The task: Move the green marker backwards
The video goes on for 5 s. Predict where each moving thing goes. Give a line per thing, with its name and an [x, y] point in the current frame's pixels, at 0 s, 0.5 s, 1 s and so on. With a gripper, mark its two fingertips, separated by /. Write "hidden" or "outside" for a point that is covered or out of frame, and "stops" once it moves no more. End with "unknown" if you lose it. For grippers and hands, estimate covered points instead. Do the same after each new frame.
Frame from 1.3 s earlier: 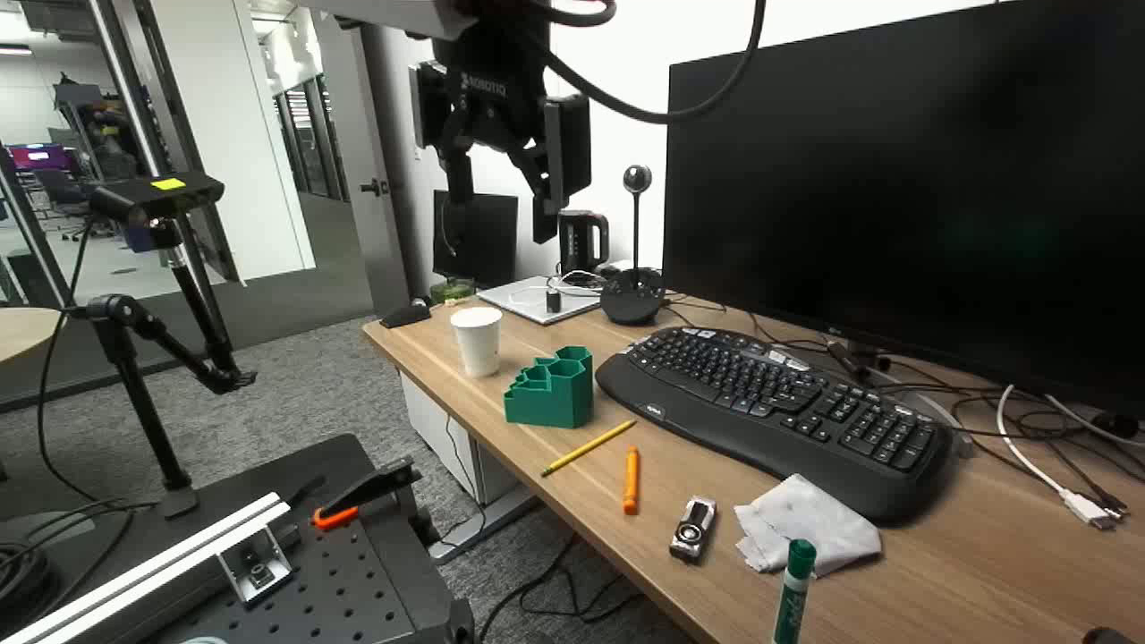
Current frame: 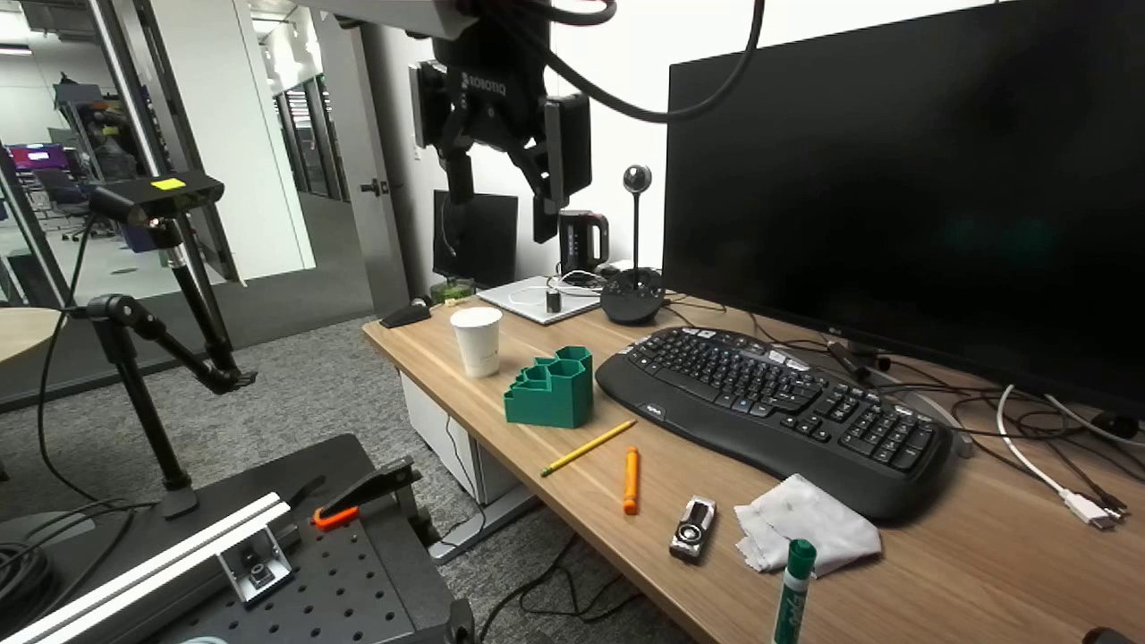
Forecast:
green marker: [793, 598] [793, 598] [793, 598] [793, 598] [793, 598] [793, 598] [793, 598] [793, 595] [833, 550] [876, 503] [882, 491]
gripper: [543, 238]/[466, 205] [540, 258]/[464, 226] [602, 305]/[507, 278] [760, 375]/[638, 334] [874, 501]/[733, 438] [857, 566]/[741, 498] [834, 590]/[743, 529] [803, 592]/[773, 571] [821, 554]/[797, 539] [925, 467]/[900, 453] [903, 447]/[885, 434]

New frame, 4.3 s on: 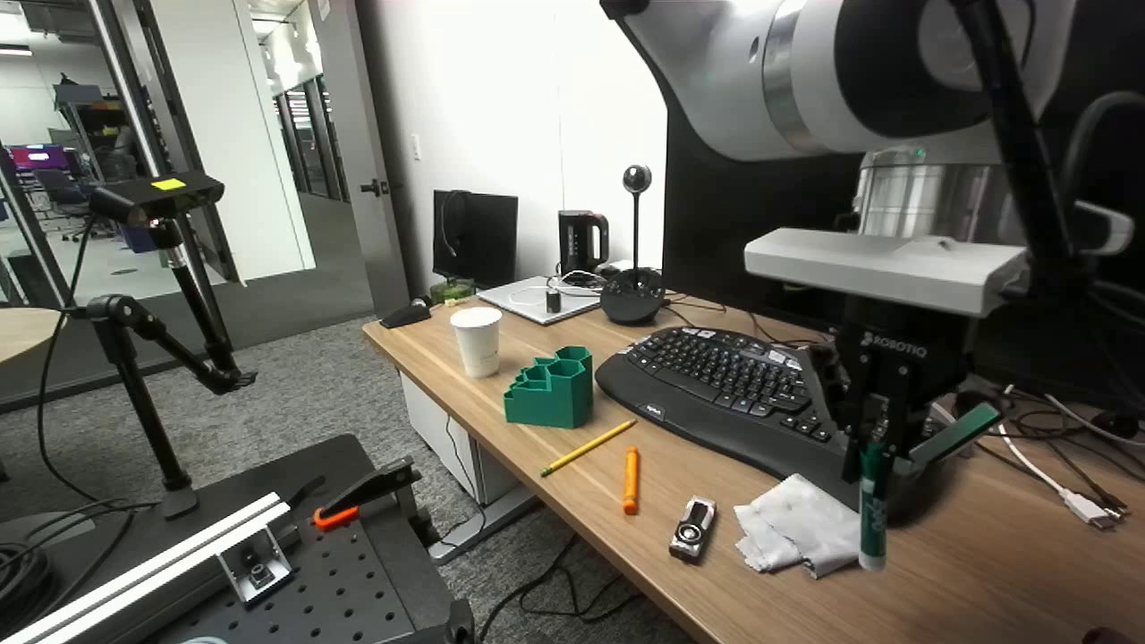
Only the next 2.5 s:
green marker: [873, 508] [879, 496] [886, 485] [899, 531] [940, 572] [948, 566]
gripper: [885, 497]/[859, 484] [916, 441]/[895, 428] [895, 480]/[878, 465] [908, 525]/[889, 508] [964, 575]/[939, 556] [966, 557]/[938, 537]

